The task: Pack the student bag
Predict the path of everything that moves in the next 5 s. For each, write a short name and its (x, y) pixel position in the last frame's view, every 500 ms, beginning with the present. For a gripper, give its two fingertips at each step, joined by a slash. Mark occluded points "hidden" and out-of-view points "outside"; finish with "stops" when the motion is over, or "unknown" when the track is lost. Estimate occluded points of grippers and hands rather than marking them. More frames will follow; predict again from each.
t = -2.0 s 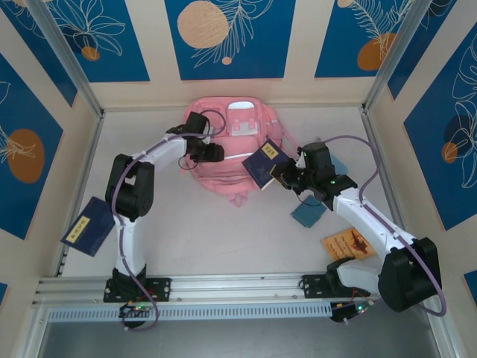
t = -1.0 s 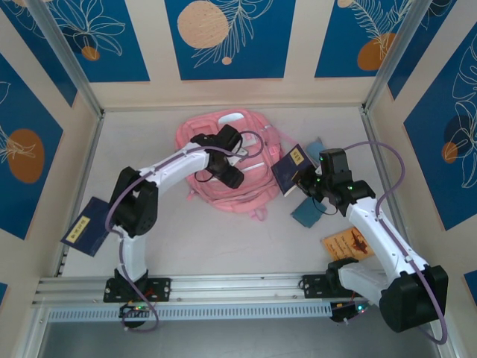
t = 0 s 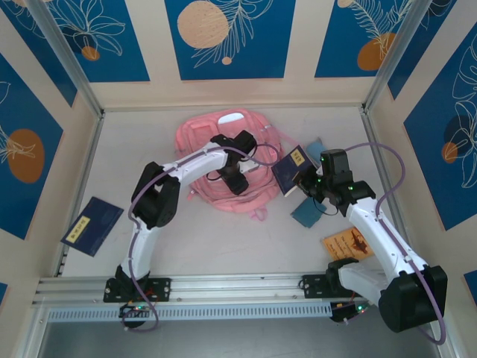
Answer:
pink backpack: (228, 160) (228, 158) (225, 158) (225, 157) (225, 157) (223, 156) (221, 154) (213, 153) (206, 153) (201, 152) (201, 152)
navy book with yellow label: (294, 171) (298, 172) (293, 166) (285, 172) (253, 162) hidden hidden hidden hidden hidden hidden
robot's left gripper: (228, 177)/(238, 190) (232, 169)/(233, 169) (225, 145)/(225, 145) (226, 136)/(226, 136) (225, 133)/(225, 133) (222, 131)/(222, 131) (213, 132)/(213, 132) (192, 148)/(206, 148) (125, 187)/(150, 174) (99, 212)/(116, 191) (101, 215)/(119, 195)
robot's right gripper: (297, 179)/(298, 181) (301, 181)/(302, 182) (299, 176)/(300, 178) (289, 181)/(290, 183) (251, 163)/(252, 164) (230, 153)/(231, 154) (223, 155)/(233, 167) (251, 177)/(262, 186) (258, 175)/(279, 186) (251, 171)/(271, 181) (250, 170)/(270, 180)

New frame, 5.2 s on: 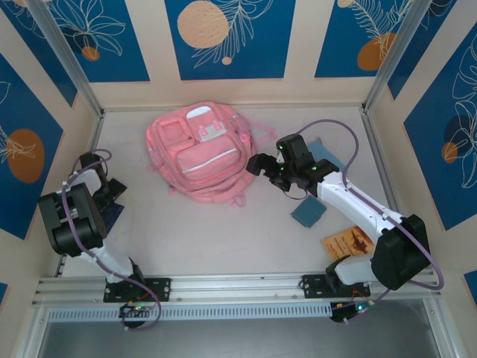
navy book with yellow label: (93, 224) (125, 208) (157, 221) (179, 224) (189, 226) stops
robot's left gripper: (103, 214)/(120, 195) (136, 202)/(156, 186) (167, 218)/(190, 208) (198, 225)/(222, 221) (177, 215)/(191, 211) (171, 238)/(173, 237) (171, 234)/(172, 234) (167, 219)/(175, 215) (163, 236)/(176, 228) (171, 235)/(181, 228) (174, 231)/(183, 224)
robot's right gripper: (250, 168)/(270, 178) (250, 166)/(270, 177) (247, 167)/(267, 178) (249, 171)/(268, 180) (222, 191)/(232, 190) (203, 209)/(207, 207) (211, 219)/(215, 217) (206, 230)/(216, 225) (202, 218)/(211, 214) stops

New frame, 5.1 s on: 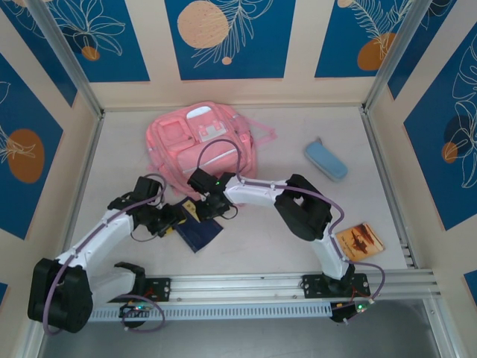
navy book with yellow label: (193, 224) (195, 221) (191, 220) (193, 205) (198, 178) (204, 151) (204, 143) (220, 148) (249, 155) (277, 161) (282, 165)
robot's left gripper: (175, 228)/(184, 221) (181, 222)/(189, 215) (183, 219)/(187, 216) (163, 202)/(165, 201) (177, 168)/(179, 167) (193, 146)/(194, 144) (195, 146)/(195, 144) (191, 166)/(198, 155) (188, 171)/(206, 167) (205, 164)/(223, 171) (211, 168)/(225, 177)
robot's right gripper: (203, 217)/(210, 215) (204, 216)/(211, 214) (203, 216)/(209, 214) (206, 204)/(223, 202) (225, 177)/(239, 187) (222, 156)/(226, 176) (225, 148)/(226, 158) (236, 149)/(236, 150) (271, 155)/(272, 156) (293, 165)/(295, 166) (295, 170)/(296, 171)

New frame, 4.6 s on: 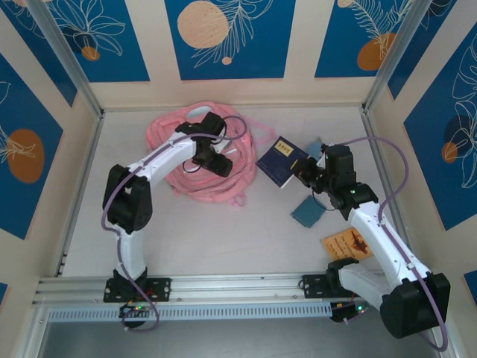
pink backpack: (201, 152) (201, 152) (204, 154) (206, 157) (206, 157) (206, 157) (204, 157) (199, 157) (190, 158) (187, 159) (185, 160)
navy book with yellow label: (283, 162) (282, 166) (279, 168) (270, 170) (237, 171) (218, 156) hidden hidden hidden hidden hidden
robot's left gripper: (208, 165)/(225, 173) (211, 170)/(224, 179) (214, 164)/(215, 164) (208, 135)/(208, 135) (208, 134)/(208, 134) (207, 135)/(207, 135) (203, 132)/(203, 132) (197, 136)/(197, 136) (183, 156)/(190, 157) (162, 170)/(189, 169) (160, 177)/(187, 176)
robot's right gripper: (294, 166)/(296, 167) (294, 170)/(295, 171) (294, 171)/(295, 172) (286, 175)/(286, 176) (250, 171)/(250, 172) (232, 156)/(233, 157) (211, 148)/(212, 150) (216, 161)/(222, 171) (251, 175)/(265, 184) (310, 192)/(331, 207) (334, 210)/(353, 231)

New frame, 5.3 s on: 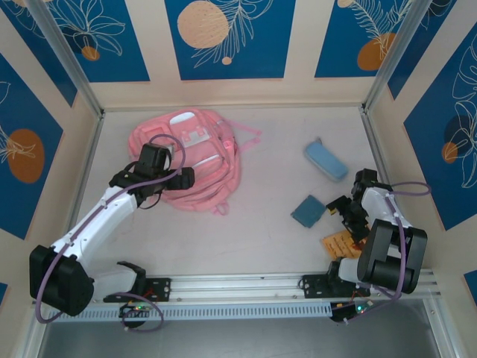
orange paperback book: (351, 245) (326, 233) (289, 218) (283, 216) (286, 220) (288, 225) (288, 226) (284, 225) (278, 217) (273, 207) (266, 197)
teal wallet: (309, 211) (307, 211) (274, 190) (267, 186) (267, 186) (267, 186) (267, 186) (267, 186) (266, 184) stops
robot's left gripper: (161, 177)/(188, 176) (164, 176)/(190, 175) (170, 178)/(195, 178) (194, 184)/(214, 184) (201, 183)/(221, 183) (213, 190)/(233, 188) (254, 208)/(270, 208) (267, 214)/(277, 214) (268, 213)/(272, 213) (262, 208)/(271, 209) (229, 181)/(247, 177)
robot's right gripper: (332, 215)/(349, 236) (307, 206)/(323, 225) (269, 195)/(286, 210) (269, 199)/(286, 207) (269, 215)/(284, 216) (284, 208)/(301, 213) (299, 222)/(309, 228) (294, 221)/(301, 225) (292, 219)/(296, 222) (293, 216)/(293, 216) (280, 191)/(281, 191)

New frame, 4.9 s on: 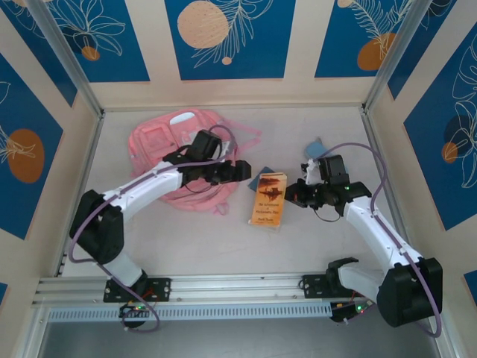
orange paperback book: (269, 200) (256, 184) (245, 172) (232, 157) (217, 138) (213, 139) (224, 140) (252, 146) (271, 155) stops
robot's left gripper: (233, 179)/(251, 176) (235, 182)/(247, 174) (241, 171)/(243, 170) (216, 153)/(218, 151) (208, 139)/(210, 136) (207, 140)/(207, 136) (203, 147)/(206, 137) (178, 165)/(201, 159) (179, 173)/(200, 177) (193, 171)/(208, 180) (191, 172)/(202, 181)
robot's right gripper: (283, 196)/(284, 196) (269, 174)/(269, 174) (266, 169)/(267, 171) (249, 170)/(259, 184) (232, 156)/(238, 174) (226, 140)/(227, 159) (227, 148)/(228, 152) (266, 154)/(268, 158) (278, 162)/(281, 165) stops

